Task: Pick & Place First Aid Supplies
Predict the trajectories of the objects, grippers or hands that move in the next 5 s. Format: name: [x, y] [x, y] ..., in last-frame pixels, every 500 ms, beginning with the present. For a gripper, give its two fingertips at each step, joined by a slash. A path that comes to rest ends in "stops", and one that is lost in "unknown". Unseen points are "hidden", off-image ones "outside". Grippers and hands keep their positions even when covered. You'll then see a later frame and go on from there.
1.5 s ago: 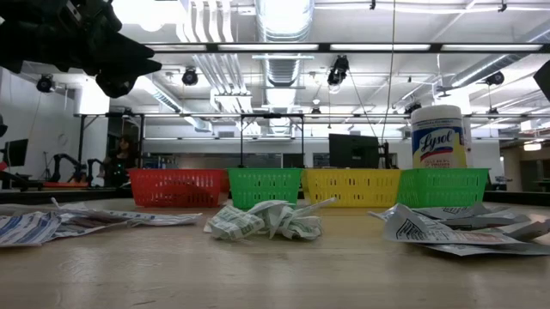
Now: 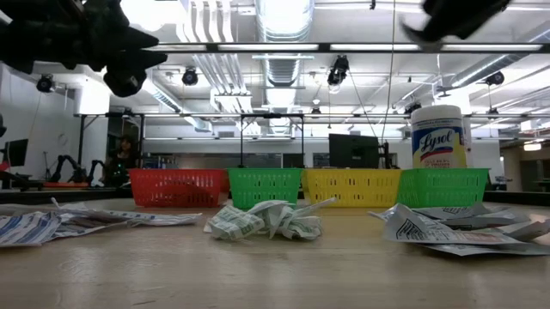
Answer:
small white and blue packet: [421, 39] [372, 41] [323, 42] [274, 44] [276, 59] [276, 73] [269, 84] [260, 98] [252, 112] [224, 132] [188, 151]
robot's left gripper: [166, 60]/[160, 47] [175, 43]/[167, 29] [200, 16]/[190, 0] [261, 26]/[257, 11] [271, 54]/[273, 42] [267, 74]/[272, 64] [265, 82]/[270, 73] [268, 83]/[268, 83] [262, 94]/[262, 94] [218, 126]/[218, 126] [181, 142]/[181, 142]
robot's right gripper: [421, 44]/[421, 44] [299, 4]/[299, 4] outside [270, 54]/[270, 54] [278, 74]/[278, 74] [271, 80]/[271, 80] [267, 79]/[267, 79] [267, 79]/[267, 79] [269, 94]/[270, 94] [311, 128]/[311, 128] [350, 65]/[348, 66]

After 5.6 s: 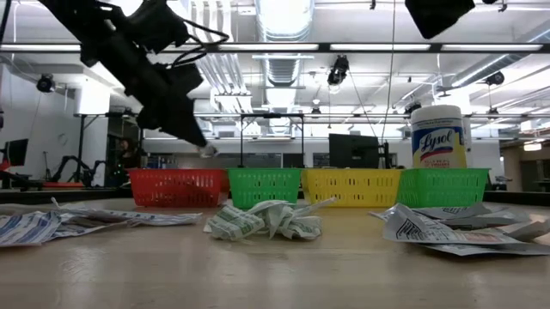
robot's left gripper: [203, 146]/[203, 146] [216, 163]/[216, 163] [211, 168]/[211, 168] [199, 152]/[207, 150] [198, 89]/[200, 80] [179, 81]/[176, 71] [171, 77]/[167, 67] stops
robot's right gripper: [415, 3]/[412, 7] [423, 2]/[419, 5] outside outside [517, 52]/[511, 57] outside outside outside outside outside outside

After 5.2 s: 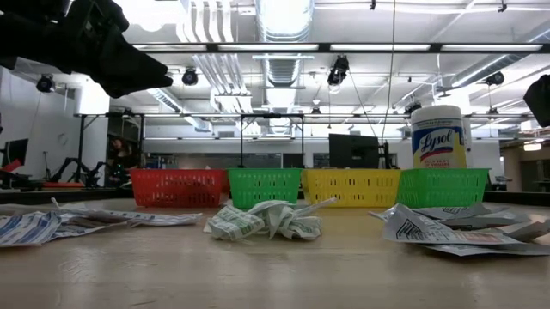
white printed packet: hidden hidden [441, 112] [361, 82] [331, 73] [312, 64] [305, 59] [304, 54] [304, 54] [307, 68] [303, 81]
robot's left gripper: [170, 81]/[167, 71] [170, 76]/[167, 64] [187, 52]/[179, 34] [225, 54]/[221, 38] [279, 64]/[280, 49] [302, 71]/[307, 57] [302, 78]/[307, 66] [307, 65]/[308, 64] [308, 64]/[308, 63] [293, 71]/[293, 67] [286, 73]/[286, 68]
robot's right gripper: outside outside [443, 114]/[443, 114] [361, 78]/[361, 78] [337, 63]/[337, 63] [321, 53]/[321, 53] [313, 46]/[313, 46] [312, 48]/[312, 48] [312, 51]/[312, 51] [317, 62]/[317, 62] [314, 82]/[314, 82]

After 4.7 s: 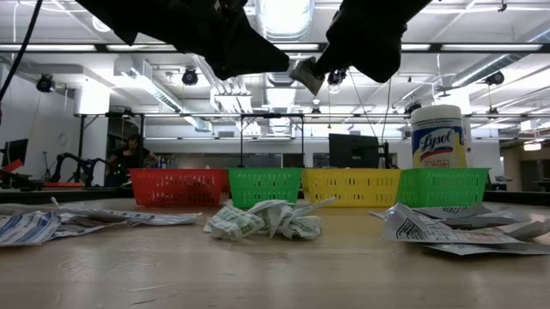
white printed packet: [308, 76] [301, 84] [297, 91] [297, 94] [297, 95] [286, 89] [283, 86] [272, 96] [242, 129] [209, 152] [194, 166]
robot's left gripper: [286, 66]/[287, 61] [288, 76]/[288, 72] [286, 83]/[286, 79] [283, 83]/[284, 80] [281, 82]/[280, 77] [281, 81]/[281, 77] [281, 85]/[280, 81] [274, 93]/[274, 93] [236, 130]/[236, 130] [199, 156]/[199, 156] [189, 165]/[189, 165]
robot's right gripper: [317, 71]/[317, 71] [308, 82]/[308, 82] [305, 85]/[305, 85] [306, 87]/[306, 87] [306, 89]/[306, 89] [296, 82]/[296, 82] [291, 75]/[292, 75] [305, 88]/[305, 88] [398, 110]/[396, 107] [426, 99]/[423, 96] [428, 99]/[425, 95]

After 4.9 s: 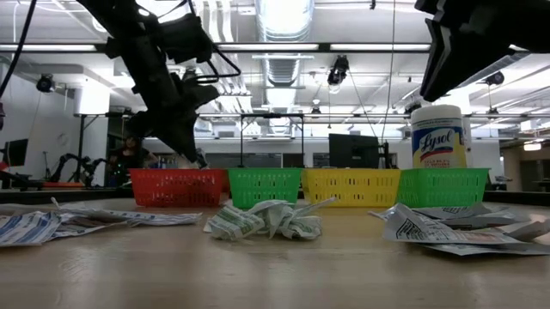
white printed packet: [194, 161] [191, 183] [191, 188] stops
robot's left gripper: [193, 161]/[193, 161] [179, 172]/[185, 171] [169, 141]/[180, 136] [191, 90]/[195, 83] stops
robot's right gripper: [428, 99]/[425, 95] [430, 100]/[427, 96] [442, 104]/[439, 101] outside outside outside outside outside outside outside outside

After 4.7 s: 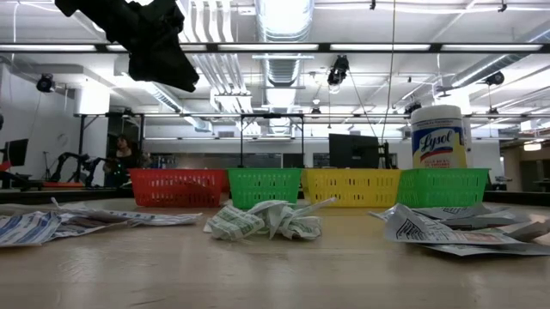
flat white packet: hidden hidden hidden hidden [406, 159] [357, 131] [277, 86] [259, 57] [260, 59] [263, 60] [265, 60]
robot's left gripper: [192, 89]/[196, 80] [192, 89]/[196, 80] [192, 89]/[196, 80] [192, 89]/[196, 81] [200, 95]/[203, 84] [213, 79]/[212, 63] [211, 69]/[209, 53] [230, 62]/[231, 49] [245, 62]/[249, 51] [254, 68]/[259, 57] [244, 76]/[253, 68]
robot's right gripper: outside outside outside outside [461, 167]/[461, 167] [328, 108]/[328, 108] [284, 75]/[284, 75] [268, 49]/[268, 49] stops

